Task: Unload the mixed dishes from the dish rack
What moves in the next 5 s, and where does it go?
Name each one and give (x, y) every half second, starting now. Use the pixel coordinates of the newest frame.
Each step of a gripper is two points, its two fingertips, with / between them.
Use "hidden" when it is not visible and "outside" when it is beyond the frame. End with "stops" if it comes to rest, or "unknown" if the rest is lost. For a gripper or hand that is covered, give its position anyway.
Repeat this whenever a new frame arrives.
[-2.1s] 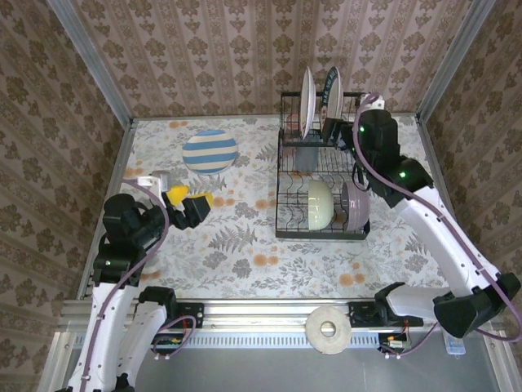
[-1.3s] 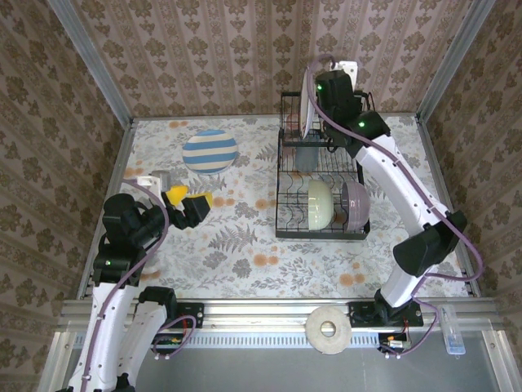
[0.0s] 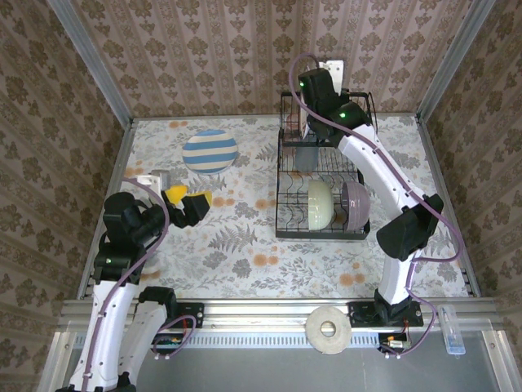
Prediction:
green-rimmed white plate: hidden hidden hidden (347, 88) (340, 116) (329, 162) (315, 205) (303, 208) (302, 210) (303, 207) (302, 203)
robot's left gripper: (187, 187)/(209, 193) (187, 187)/(209, 193) (188, 187)/(209, 192) (187, 187)/(209, 191) (187, 186)/(209, 188) (209, 186)/(226, 187) (246, 193)/(260, 197) (258, 197)/(269, 202) (267, 199)/(274, 202) (271, 201)/(274, 202) (273, 198)/(273, 198)
robot's right gripper: (334, 94)/(339, 94) (340, 94)/(342, 94) (342, 88)/(344, 88) (352, 80)/(355, 80) (385, 96)/(389, 97) (377, 151)/(380, 151) (337, 190)/(339, 190) (325, 193)/(327, 193) (325, 196)/(327, 196) (326, 193)/(328, 194) (325, 190)/(326, 190)

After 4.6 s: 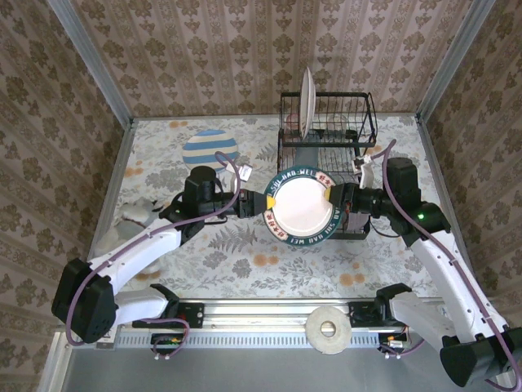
green-rimmed white plate: (303, 206) (302, 203) (298, 196) (259, 174) (225, 155) (210, 146) (208, 144) (207, 143) (208, 146) stops
robot's left gripper: (271, 201)/(274, 202) (272, 198)/(273, 198) (270, 194)/(270, 193) (233, 180)/(233, 180) (196, 168)/(196, 168) (188, 157)/(188, 157) (187, 155)/(187, 154) (190, 156)/(190, 156) (190, 155)/(190, 155) (188, 157)/(191, 151) (184, 163)/(193, 145)
robot's right gripper: (326, 193)/(327, 193) (325, 190)/(326, 190) (313, 187)/(328, 185) (312, 190)/(324, 183) (301, 210)/(311, 195) (299, 212)/(310, 196) (298, 214)/(309, 197) (295, 215)/(307, 199) (292, 216)/(305, 201) stops

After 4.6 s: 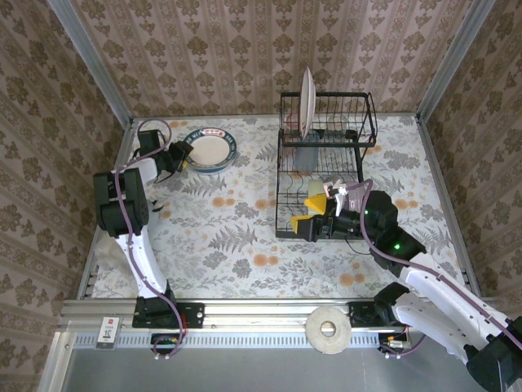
robot's left gripper: (188, 159)/(192, 150) (180, 162)/(192, 141) (153, 146)/(168, 123) (167, 175)/(189, 168) (175, 183)/(198, 184) (186, 185)/(207, 191) stops
robot's right gripper: (291, 219)/(305, 203) (291, 219)/(304, 203) (291, 218)/(306, 202) (298, 202)/(319, 188) (308, 140)/(341, 140) (292, 92)/(329, 96) (297, 93)/(326, 96) (303, 93)/(324, 94) (309, 90)/(325, 92) (312, 92)/(322, 93) (314, 94)/(317, 94)

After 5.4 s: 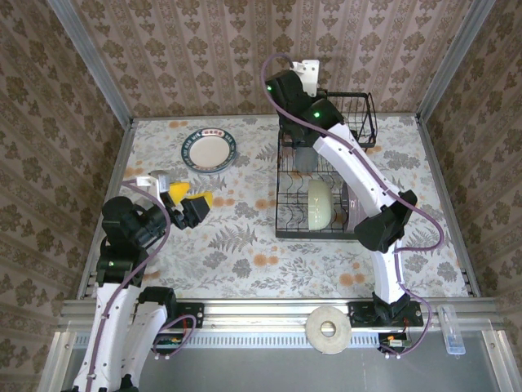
white plate with orange sunburst: hidden hidden hidden hidden (333, 114) (327, 137) (318, 161) (310, 187) (309, 200) (308, 198) (307, 196)
robot's left gripper: (190, 184)/(210, 193) (190, 184)/(210, 193) (190, 184)/(210, 193) (190, 185)/(210, 193) (190, 185)/(210, 193) (198, 184)/(216, 192) (228, 195)/(243, 205) (259, 201)/(273, 210) (269, 194)/(280, 198) (271, 192)/(280, 195) (276, 192)/(277, 192)
robot's right gripper: (316, 92)/(318, 92) (320, 88)/(322, 88) (326, 81)/(329, 81) (343, 90)/(345, 90) (362, 110)/(364, 110) (359, 132)/(361, 133) (347, 155)/(348, 156) (342, 182)/(343, 183) (340, 190)/(341, 191) stops

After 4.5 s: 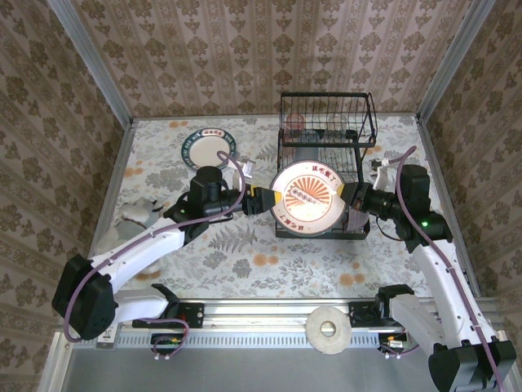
white plate with orange sunburst: (308, 198) (307, 196) (303, 194) (290, 180) (254, 160) (222, 149) (207, 140) (206, 141) (207, 144) stops
robot's left gripper: (271, 192)/(280, 195) (276, 191)/(277, 192) (273, 189)/(273, 189) (260, 180)/(260, 180) (224, 165)/(224, 165) (197, 159)/(197, 158) (181, 152)/(182, 152) (188, 152)/(188, 152) (188, 153)/(188, 152) (188, 156)/(188, 156) (188, 158)/(189, 156)
robot's right gripper: (338, 189)/(339, 189) (337, 189)/(338, 189) (333, 186)/(339, 189) (328, 178)/(341, 181) (311, 193)/(324, 187) (304, 210)/(320, 195) (293, 220)/(312, 203) (287, 229)/(305, 209) (286, 231)/(304, 210) stops

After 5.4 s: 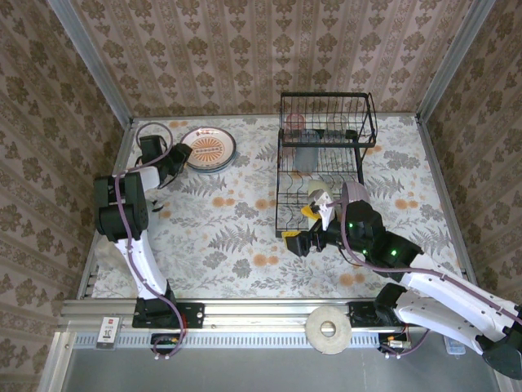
robot's left gripper: (187, 158)/(191, 151) (184, 158)/(196, 139) (172, 158)/(190, 140) (189, 135)/(215, 124) (228, 153)/(254, 163) (251, 185)/(273, 198) (254, 198)/(274, 209) (253, 201)/(273, 212) (254, 199)/(274, 210) (257, 199)/(275, 211) (260, 203)/(277, 216)
robot's right gripper: (283, 234)/(301, 212) (282, 234)/(300, 212) (283, 231)/(302, 210) (290, 222)/(313, 203) (302, 212)/(330, 198) (301, 209)/(331, 204) (306, 203)/(338, 203) (307, 200)/(339, 202) (306, 199)/(337, 203) (305, 200)/(334, 204) (304, 203)/(333, 206)

